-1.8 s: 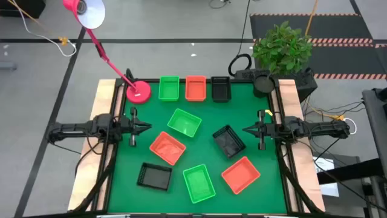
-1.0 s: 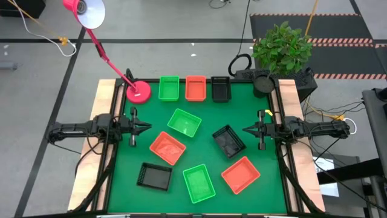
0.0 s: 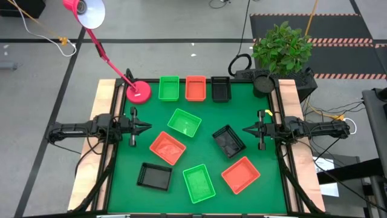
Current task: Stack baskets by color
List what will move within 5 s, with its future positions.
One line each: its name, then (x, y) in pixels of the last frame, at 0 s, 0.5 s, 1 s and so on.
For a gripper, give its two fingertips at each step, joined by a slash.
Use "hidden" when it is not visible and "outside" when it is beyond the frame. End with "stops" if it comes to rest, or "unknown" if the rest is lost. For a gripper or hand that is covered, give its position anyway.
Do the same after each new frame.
robot's left gripper: (152, 126)/(152, 128) (152, 126)/(152, 128) (152, 126)/(152, 128) (152, 126)/(152, 128) (152, 126)/(152, 128) (152, 126)/(152, 128) (152, 126)/(152, 127) (152, 126)/(152, 128) (151, 125)/(151, 126) (141, 112)/(141, 114) (142, 107)/(142, 109)
robot's right gripper: (242, 131)/(242, 131) (242, 131)/(242, 131) (242, 131)/(242, 131) (242, 131)/(242, 131) (243, 130)/(243, 130) (244, 128)/(244, 128) (247, 119)/(247, 119) (242, 116)/(242, 116) (240, 118)/(240, 118) (240, 120)/(240, 120) (239, 122)/(239, 122)

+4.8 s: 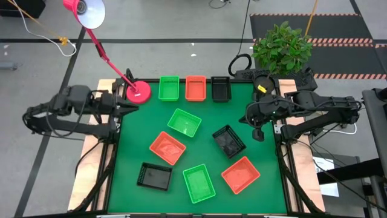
black plastic basket: (229, 141) (229, 141) (229, 141) (229, 141) (228, 141) (227, 141) (226, 131) (224, 106) (221, 82) stops
robot's left gripper: (141, 107)/(141, 109) (146, 110)/(145, 112) (164, 129)/(164, 131) (166, 135)/(166, 137) stops
robot's right gripper: (239, 121)/(239, 121) (239, 122)/(239, 122) (238, 148)/(238, 147) (234, 157)/(233, 152) (236, 158)/(235, 153) (235, 153)/(235, 153) (220, 145)/(220, 144) (218, 119)/(218, 119) (221, 98)/(221, 98) (220, 90)/(220, 90) (218, 93)/(218, 92)

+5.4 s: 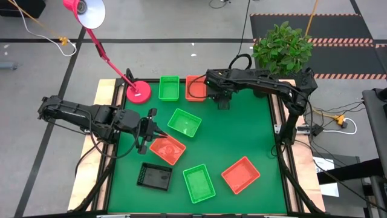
red plastic basket: (167, 148) (167, 148) (167, 148) (167, 148) (167, 148) (167, 148) (167, 148) (167, 148) (168, 143) (174, 132) (180, 121)
robot's left gripper: (168, 136)/(167, 137) (167, 136)/(167, 137) (167, 136)/(167, 138) (167, 136)/(167, 138) (167, 136)/(167, 138) (178, 151)/(178, 153) (181, 160)/(181, 162) (179, 151)/(182, 159) (176, 155)/(177, 157) (170, 154)/(170, 154) (178, 136)/(178, 136)
robot's right gripper: (218, 94)/(218, 94) (219, 96)/(219, 96) (219, 96)/(219, 96) (219, 98)/(219, 95) (218, 100)/(219, 95) (216, 125)/(216, 119) (220, 129)/(220, 123) (221, 132)/(222, 126) stops

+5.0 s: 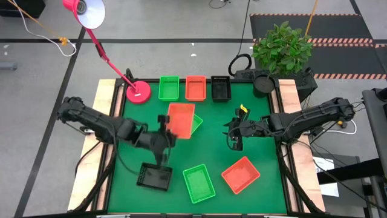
red plastic basket: (180, 121) (186, 86) (194, 76) (199, 81) (198, 84) (196, 86) stops
robot's left gripper: (178, 136)/(178, 136) (185, 98)/(185, 98) (193, 89)/(193, 90) (198, 94)/(198, 94) (196, 93)/(196, 94) (195, 93)/(195, 96) (196, 94)/(196, 100) (198, 118)/(199, 123) (194, 123)/(198, 128) (193, 127)/(197, 131) (192, 133)/(193, 134)
robot's right gripper: (222, 132)/(223, 126) (227, 129)/(228, 123) (234, 124)/(235, 117) stops

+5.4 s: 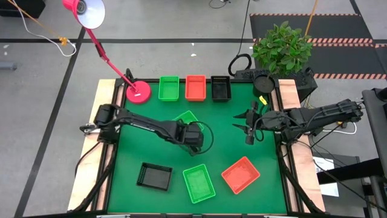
green plastic basket: (188, 126) (187, 117) (181, 105) (172, 91) (171, 85) (170, 85) (168, 85) (168, 86) stops
robot's left gripper: (192, 137)/(192, 137) (186, 132)/(186, 133) (176, 122)/(176, 123) (167, 106)/(167, 106) (166, 98)/(166, 98) (166, 94)/(165, 95) (165, 94)/(165, 94) (164, 95)/(164, 96) (165, 93)/(165, 96) (165, 88)/(167, 94) (167, 88)/(168, 94)

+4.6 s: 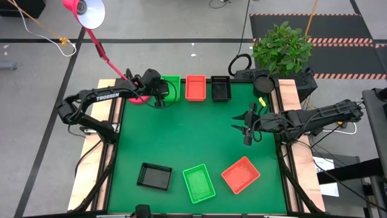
red plastic basket: (241, 175) (241, 175) (241, 175) (241, 175) (241, 175) (241, 175) (241, 175) (242, 171) (239, 163) (226, 140) (210, 119)
robot's left gripper: (166, 87)/(167, 94) (167, 87)/(168, 94) (168, 98)/(169, 105) (170, 111)/(171, 119) (171, 119)/(171, 127) (171, 124)/(171, 132) (170, 129)/(170, 137) (170, 128)/(170, 136) (170, 128)/(170, 136) (169, 129)/(169, 137) (166, 126)/(166, 134)
robot's right gripper: (231, 125)/(232, 119) (228, 126)/(229, 120) (222, 130)/(223, 123) (211, 144)/(212, 138) (204, 177)/(204, 170) (206, 194)/(206, 187) (229, 197)/(231, 190) (231, 187)/(233, 182) (235, 179)/(235, 179) (228, 153)/(228, 153) (213, 133)/(213, 133)

